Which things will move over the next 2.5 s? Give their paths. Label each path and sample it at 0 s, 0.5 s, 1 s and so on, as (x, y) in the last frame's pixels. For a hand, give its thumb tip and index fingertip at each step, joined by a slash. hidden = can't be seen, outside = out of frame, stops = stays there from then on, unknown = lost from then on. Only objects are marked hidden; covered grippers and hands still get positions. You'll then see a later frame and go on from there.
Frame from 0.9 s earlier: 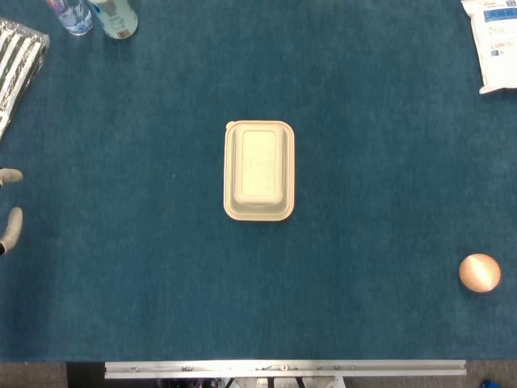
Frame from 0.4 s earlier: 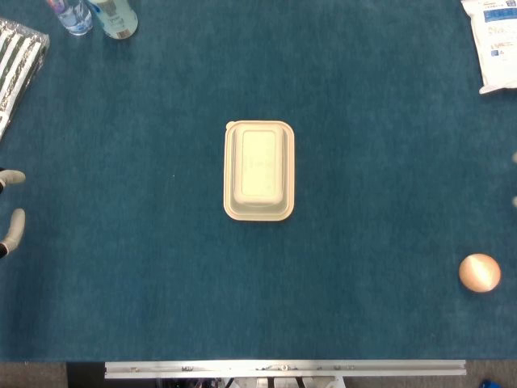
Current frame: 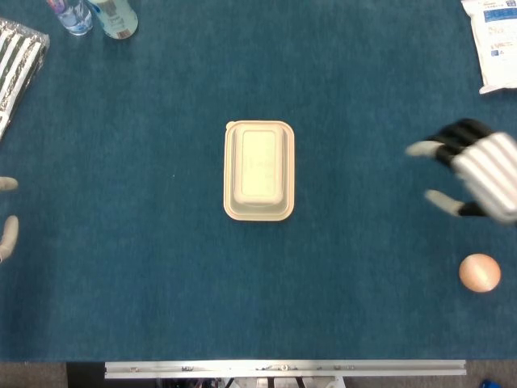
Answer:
left robot hand: (13, 217)/(16, 184) (6, 223)/(9, 190) (0, 226)/(1, 192) outside outside outside
right robot hand: (427, 194)/(408, 151) (322, 193)/(294, 159) (290, 192)/(259, 158) (284, 198)/(248, 163) (282, 196)/(246, 162) (284, 193)/(247, 157)

